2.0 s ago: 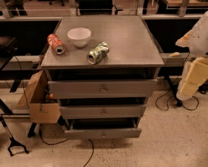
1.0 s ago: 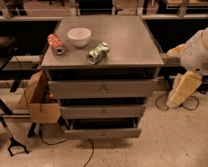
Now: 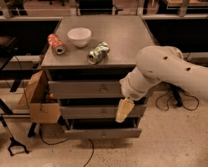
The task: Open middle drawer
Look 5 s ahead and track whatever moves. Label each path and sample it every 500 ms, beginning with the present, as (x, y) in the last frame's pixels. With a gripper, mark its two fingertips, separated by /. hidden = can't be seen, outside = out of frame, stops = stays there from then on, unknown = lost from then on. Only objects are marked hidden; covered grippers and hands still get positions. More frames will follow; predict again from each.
robot gripper: (120, 81)/(119, 122) (118, 88)/(117, 128) (115, 95)/(114, 134) (112, 103)/(111, 142) (105, 116)/(105, 151) (98, 119)/(98, 151) (98, 119)/(98, 150) (96, 117)/(96, 149) (94, 116)/(94, 147) (92, 111)/(91, 140) (91, 104)/(90, 134)

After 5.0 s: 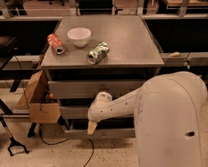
robot gripper: (91, 104)/(90, 134) (91, 104)/(89, 134) (91, 103)/(89, 133) (91, 101)/(88, 130) (91, 101)/(87, 128) (90, 102)/(86, 126) (89, 104)/(86, 119) (89, 105)/(87, 117) stops

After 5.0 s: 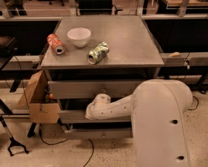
robot gripper: (88, 107)/(86, 117) (88, 107)/(87, 118) (88, 106)/(86, 124) (88, 104)/(86, 131) (89, 104)/(86, 134) (92, 107)/(89, 135) (92, 108)/(89, 131) (92, 110)/(89, 126) (92, 111)/(90, 124) (92, 112)/(90, 123) (92, 114)/(90, 122)

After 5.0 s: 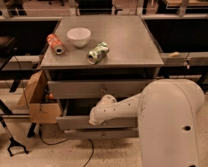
gray drawer with knob: (103, 114) (103, 116) (103, 117) (103, 117) (103, 118) (103, 118) (103, 118) (103, 118) (103, 119) (103, 121) (103, 121)
robot gripper: (92, 114)/(90, 122) (91, 116)/(90, 124) (91, 117)/(89, 126) (91, 118)/(89, 127) (91, 119)/(89, 128) (89, 118)/(88, 140) (87, 117)/(88, 149) (87, 119)/(86, 144) (87, 122)/(86, 135) (87, 125)/(86, 136) (86, 126)/(86, 137)

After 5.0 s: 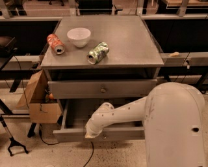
gray drawer with knob: (103, 121) (103, 122) (103, 122) (103, 122) (103, 122) (103, 122) (103, 122) (103, 124) stops
robot gripper: (86, 126)/(86, 137) (87, 126)/(86, 138) (87, 127)/(86, 138) (88, 123)/(89, 149) (89, 121)/(90, 154) (89, 122)/(89, 155) (90, 123)/(88, 155) (89, 130)/(88, 146) (89, 132)/(87, 144) stops

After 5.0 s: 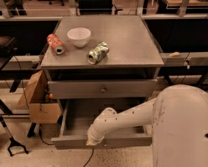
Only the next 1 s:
robot gripper: (88, 133)/(87, 144) (88, 132)/(88, 148) (88, 129)/(89, 159)

